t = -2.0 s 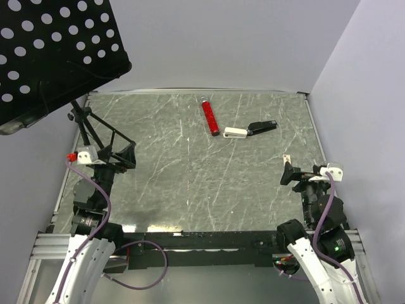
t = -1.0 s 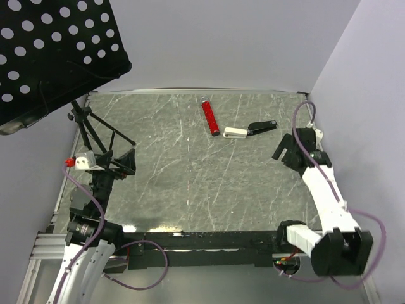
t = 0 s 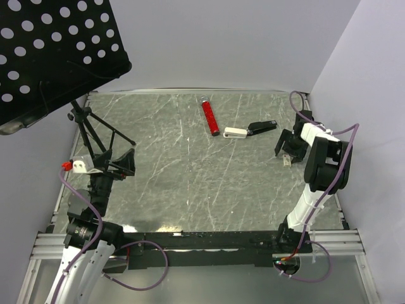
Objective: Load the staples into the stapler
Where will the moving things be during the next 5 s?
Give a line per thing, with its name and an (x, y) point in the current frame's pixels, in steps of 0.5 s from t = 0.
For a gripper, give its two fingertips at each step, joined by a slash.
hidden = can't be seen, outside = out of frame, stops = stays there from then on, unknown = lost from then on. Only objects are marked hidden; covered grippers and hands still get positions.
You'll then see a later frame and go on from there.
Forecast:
white staple box sleeve: (287, 160) (285, 160) (258, 162) (221, 178) hidden (202, 193) stops
robot's left gripper: (111, 149)/(132, 148) (111, 149)/(132, 148) (113, 148)/(133, 148) (117, 148)/(137, 148) (123, 153)/(143, 152) (133, 157)/(151, 153) (163, 172)/(179, 168) (178, 181)/(192, 179) (189, 184)/(198, 183) (192, 187)/(198, 186) (193, 189)/(198, 188)
robot's right gripper: (277, 155)/(291, 162) (280, 158)/(289, 162) (254, 164)/(261, 164) (217, 182)/(223, 178) (200, 198)/(204, 189) (198, 191)/(209, 177) (207, 196)/(223, 195) (211, 196)/(218, 198) (208, 194)/(212, 196) stops

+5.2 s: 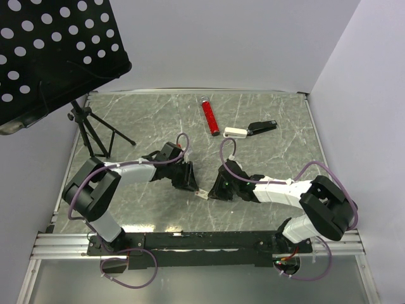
robot's right gripper: (209, 195)/(211, 195) (207, 194)/(210, 195) (208, 193)/(211, 194) (211, 195)/(213, 196) (210, 195)/(213, 196) (210, 196)/(212, 197) (209, 197)/(211, 197) (205, 185)/(206, 185) (207, 181)/(210, 181) stops

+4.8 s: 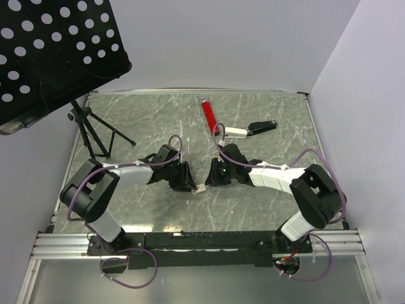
robot's left gripper: (190, 190)/(196, 188) (194, 189)/(195, 189) (194, 189)/(194, 189) (194, 189)/(194, 189) (194, 189)/(194, 189) (194, 189)/(194, 189) (193, 188)/(193, 188) (193, 186)/(199, 184) (198, 188)/(203, 186) stops
robot's right gripper: (206, 183)/(209, 183) (207, 185)/(210, 185) (209, 188)/(213, 189) (208, 188)/(211, 189) (209, 190)/(210, 191) (208, 190)/(209, 191) (213, 186)/(213, 186) (214, 189)/(214, 189) stops

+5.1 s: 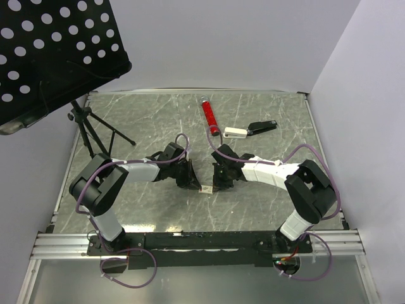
white staple box sleeve: (206, 189) (205, 188) (199, 185) (189, 181) stops
white stapler: (235, 133) (235, 133) (235, 133) (235, 133) (235, 133) (235, 133) (235, 133) (236, 134) (236, 136) (233, 139) (225, 147)
robot's left gripper: (201, 188)/(201, 188) (200, 186)/(200, 186) (194, 183)/(194, 183) (183, 179)/(183, 179) (169, 174)/(177, 171) (151, 157)/(169, 156) (135, 152)/(157, 153) (134, 153)/(156, 153) (135, 154)/(157, 155) (137, 155)/(158, 155) (157, 143)/(174, 148)
robot's right gripper: (213, 190)/(213, 190) (217, 188)/(217, 188) (220, 187)/(220, 187) (222, 187)/(222, 187) (218, 183)/(225, 182) (230, 133)/(249, 133) (219, 121)/(236, 119) (222, 132)/(236, 125) (230, 135)/(236, 130) (233, 142)/(237, 139) (225, 138)/(230, 135)

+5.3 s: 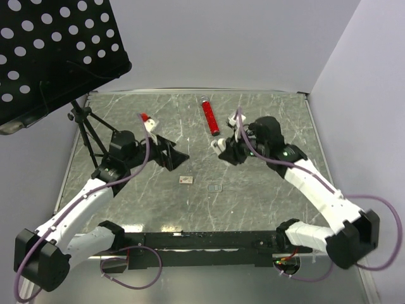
white stapler: (221, 151) (218, 166) (217, 168) (216, 168) (211, 170) (206, 172) (206, 172) (201, 163) (200, 151) (213, 142) (205, 158)
robot's left gripper: (176, 145)/(189, 156) (203, 151)/(208, 171) (213, 159)/(214, 172) (212, 164)/(213, 169) (201, 160)/(203, 165) (200, 166)/(201, 171) (200, 166)/(201, 171) (188, 157)/(190, 161) (170, 143)/(172, 147) (160, 139)/(162, 140) (177, 127)/(186, 147)
robot's right gripper: (219, 156)/(222, 151) (215, 175)/(217, 168) (213, 176)/(215, 169) (211, 179)/(214, 167) (209, 173)/(212, 159) (205, 169)/(207, 157) (202, 168)/(203, 161) (209, 157)/(210, 150) (224, 149)/(226, 142) (233, 134)/(236, 128) (218, 151)/(219, 144)

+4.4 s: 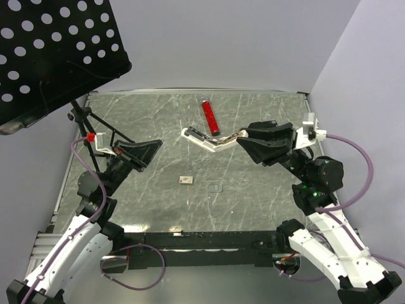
white stapler: (214, 141) (205, 157) (204, 167) (204, 173) (204, 174) (205, 174) (206, 174) (206, 174) (205, 172) (202, 161) (199, 166)
robot's left gripper: (160, 140)/(161, 141) (172, 124)/(183, 143) (201, 150)/(202, 170) (208, 160)/(208, 168) (211, 163)/(211, 171) (211, 166)/(211, 172) (212, 170)/(212, 173) (212, 170)/(213, 173) (211, 170)/(211, 170) (208, 159)/(208, 159) (203, 156)/(203, 156)
robot's right gripper: (236, 134)/(239, 127) (219, 148)/(220, 142) (217, 159)/(217, 151) (216, 160)/(216, 152) (216, 160)/(216, 153) (216, 160)/(216, 153) (216, 160)/(215, 153) (215, 160)/(215, 153) (216, 162)/(218, 150) (226, 151)/(240, 135) (238, 151)/(257, 145)

